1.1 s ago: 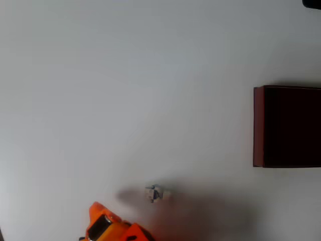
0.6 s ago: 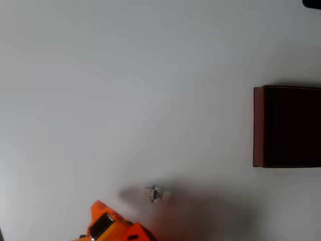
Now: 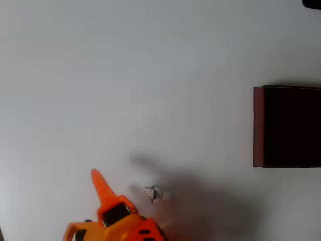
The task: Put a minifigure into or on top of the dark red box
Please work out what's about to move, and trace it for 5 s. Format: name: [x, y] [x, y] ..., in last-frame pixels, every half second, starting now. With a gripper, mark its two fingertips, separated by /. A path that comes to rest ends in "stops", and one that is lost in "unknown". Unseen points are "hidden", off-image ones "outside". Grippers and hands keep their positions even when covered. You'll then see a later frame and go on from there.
orange robot gripper: [94, 170]/[103, 207] [136, 145]/[142, 183] [130, 152]/[136, 185] [129, 160]/[132, 193] [127, 168]/[128, 201] [130, 169]/[131, 203] [137, 171]/[139, 202] [146, 178]/[145, 202] [152, 185]/[150, 202] [151, 188]/[148, 199] [147, 175]/[146, 187]

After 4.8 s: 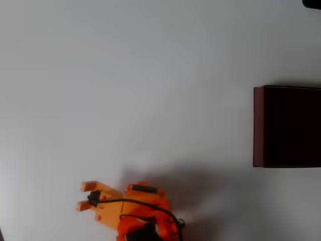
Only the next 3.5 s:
white minifigure: hidden [161, 170] [236, 143] hidden hidden [280, 113] stops
orange robot gripper: [145, 184]/[143, 196] [150, 162]/[149, 174] [225, 134]/[221, 146] [284, 103]/[278, 113] [292, 96]/[282, 113] [184, 96]/[183, 115] [98, 165]/[103, 176] [102, 196]/[105, 203]

